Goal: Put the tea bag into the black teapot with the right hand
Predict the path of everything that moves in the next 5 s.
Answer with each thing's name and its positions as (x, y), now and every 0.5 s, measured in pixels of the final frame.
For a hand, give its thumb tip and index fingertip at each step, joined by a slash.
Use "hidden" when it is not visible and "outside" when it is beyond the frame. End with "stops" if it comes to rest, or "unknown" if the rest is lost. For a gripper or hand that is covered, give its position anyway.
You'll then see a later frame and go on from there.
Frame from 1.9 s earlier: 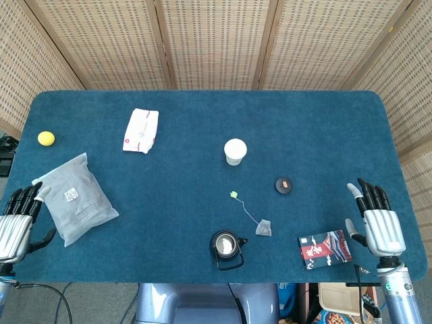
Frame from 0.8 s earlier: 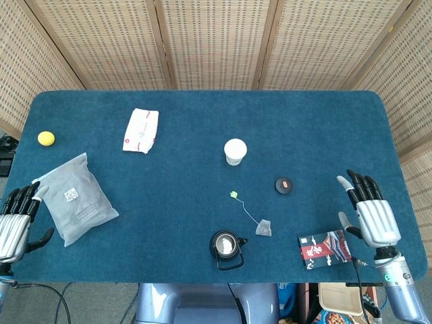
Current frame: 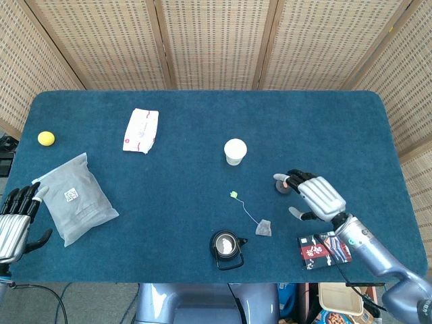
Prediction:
left robot hand: (51, 230)/(47, 188) (48, 227)/(45, 184) (49, 225)/(46, 182) (48, 225)/(44, 182) (46, 226)/(41, 183) (44, 227)/(39, 183) stops
right robot hand: (290, 209)/(275, 176) (265, 204)/(249, 181) (252, 207)/(240, 193) (244, 205)/(234, 195) (240, 199)/(232, 191) (239, 197)/(233, 190) (239, 198)/(232, 190) (238, 198)/(231, 190) (236, 198)/(229, 190) (237, 198)/(231, 191) (237, 199)/(232, 194)

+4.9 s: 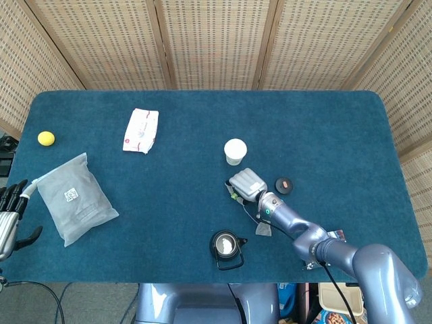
tea bag with string and tag: (263, 227) (263, 227) (263, 227) (263, 227) (256, 225) (227, 202) (248, 232) (241, 237) (228, 233) (228, 234) (231, 239)
right robot hand: (237, 198)/(232, 194) (237, 199)/(233, 194) (237, 199)/(235, 195) (239, 199)/(236, 195) (241, 198)/(239, 194) (244, 202)/(242, 198) (242, 216)/(240, 212) (244, 227)/(242, 223) (244, 233)/(243, 229) (243, 240)/(241, 235) (239, 246)/(237, 241)

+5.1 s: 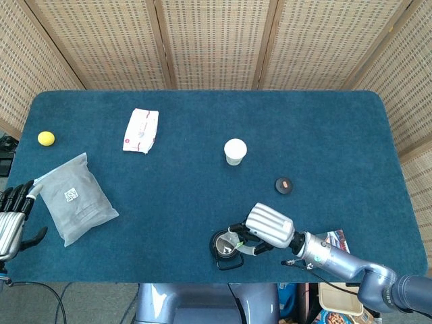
tea bag with string and tag: (230, 240) (228, 242) (225, 247) (227, 246) stops
right robot hand: (238, 247)/(236, 242) (234, 250)/(231, 245) (231, 254)/(229, 249) (234, 249)/(232, 244) (243, 238)/(241, 233) (256, 229)/(251, 223) (266, 225)/(251, 208) (261, 228)/(245, 223) (255, 240)/(240, 239) (248, 246)/(235, 241) (244, 248)/(232, 242)

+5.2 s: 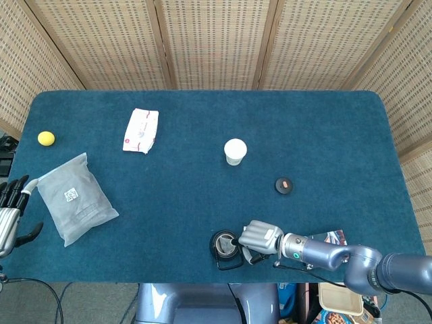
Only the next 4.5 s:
right robot hand: (244, 248)/(232, 243) (242, 247)/(229, 242) (242, 248)/(229, 243) (242, 249)/(229, 243) (243, 246)/(231, 240) (245, 246)/(232, 240) (247, 244)/(231, 238) (255, 230)/(238, 222) (281, 205)/(265, 188) (307, 198)/(298, 174)

